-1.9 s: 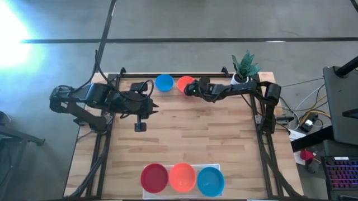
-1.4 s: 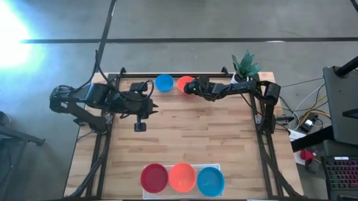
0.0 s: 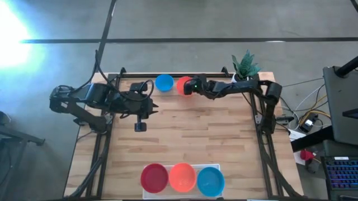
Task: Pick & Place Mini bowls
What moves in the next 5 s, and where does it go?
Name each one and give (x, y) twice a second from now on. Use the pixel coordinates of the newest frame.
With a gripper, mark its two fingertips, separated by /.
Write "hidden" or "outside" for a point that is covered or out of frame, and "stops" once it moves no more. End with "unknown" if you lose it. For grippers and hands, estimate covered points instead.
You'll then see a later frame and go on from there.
orange mini bowl: (186, 86) (189, 94) (191, 108) (191, 130) (188, 153) (186, 166) (184, 172) (183, 174) (182, 177) stops
robot's left gripper: (158, 107)/(158, 110) (158, 107)/(158, 110) (158, 107)/(158, 110) (158, 107)/(158, 110) (158, 107)/(158, 110) (158, 107)/(158, 110) (157, 107)/(158, 111) (157, 107)/(158, 111) (158, 107)/(158, 111) (157, 106)/(157, 110) (148, 81)/(149, 84)
robot's right gripper: (193, 85)/(193, 85) (192, 85)/(192, 85) (198, 98)/(198, 98) (192, 120)/(192, 120) (187, 144)/(187, 144) (185, 156)/(185, 156) (183, 161)/(183, 161) (183, 161)/(183, 161) (181, 164)/(181, 159) (184, 156)/(183, 153) (193, 126)/(193, 123)

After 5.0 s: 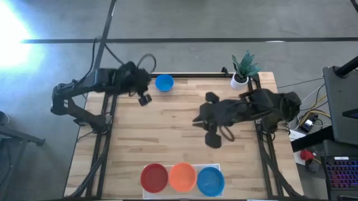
blue mini bowl: (164, 83) (164, 83) (164, 83) (164, 83) (164, 83) (164, 83) (164, 83) (164, 83) (163, 84) (160, 82) (157, 78)
robot's left gripper: (148, 81)/(149, 84) (143, 71)/(145, 73) (148, 76)/(150, 77) (152, 80)/(154, 81) (147, 79)/(149, 81) (142, 79)/(144, 79) (149, 79)/(151, 79) (153, 80)/(155, 81) (154, 81)/(155, 82) (154, 80)/(154, 80) (147, 72)/(147, 72)
robot's right gripper: (193, 126)/(193, 123) (201, 117)/(201, 114) (202, 115)/(202, 113) stops

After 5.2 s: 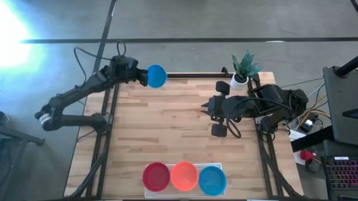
blue mini bowl: (156, 77) (166, 81) (177, 85) (180, 89) (181, 90) (181, 90) (198, 98) (211, 128) (215, 151) (216, 169) (214, 178)
robot's left gripper: (147, 71)/(147, 71) (155, 72)/(155, 72) (167, 77)/(167, 77) (171, 82)/(171, 82) (171, 85)/(171, 85) (171, 85)/(172, 85) (168, 81)/(171, 85) (167, 82)/(170, 86) (169, 85)/(169, 85) (172, 96)/(172, 96) (169, 115)/(169, 115)
robot's right gripper: (202, 111)/(202, 107) (193, 102)/(195, 95) (186, 98)/(188, 91) (186, 88)/(190, 81) (188, 84)/(189, 82) (189, 83)/(189, 83) (203, 84)/(203, 84) (211, 114)/(211, 114) (214, 138)/(214, 138) (213, 156)/(213, 156) (212, 164)/(212, 164)

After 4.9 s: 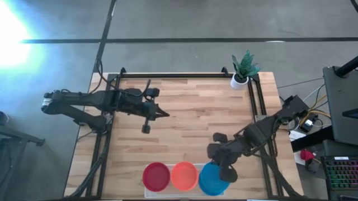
robot's left gripper: (169, 115)/(169, 115) (169, 114)/(169, 114) (169, 114)/(169, 114) (169, 114)/(169, 114) (161, 107)/(161, 107) (140, 102)/(140, 102) (127, 102)/(127, 102) (111, 101)/(111, 101) (102, 100)/(102, 100) stops
robot's right gripper: (212, 164)/(212, 164) (210, 167)/(210, 167) (209, 167)/(209, 167) (209, 170)/(208, 165) (214, 159)/(214, 159) (221, 148)/(221, 148) (238, 137)/(238, 137) (250, 123)/(250, 123) (258, 118)/(257, 118) (264, 111)/(264, 111) (266, 111)/(266, 111)

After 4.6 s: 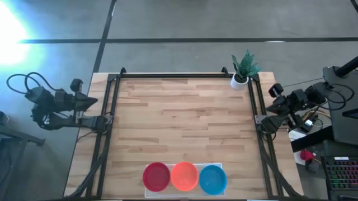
robot's left gripper: (103, 101)/(103, 101) (105, 101)/(105, 101) (119, 106)/(119, 106) (128, 111)/(128, 111) (134, 115)/(134, 115) (138, 117)/(138, 117) (141, 120)/(141, 120) (141, 116)/(141, 116) stops
robot's right gripper: (265, 110)/(265, 110) (265, 111)/(265, 111) (257, 117)/(257, 117) (245, 126)/(245, 126) (237, 133)/(237, 133) (234, 137)/(234, 137) (233, 138)/(233, 138) stops

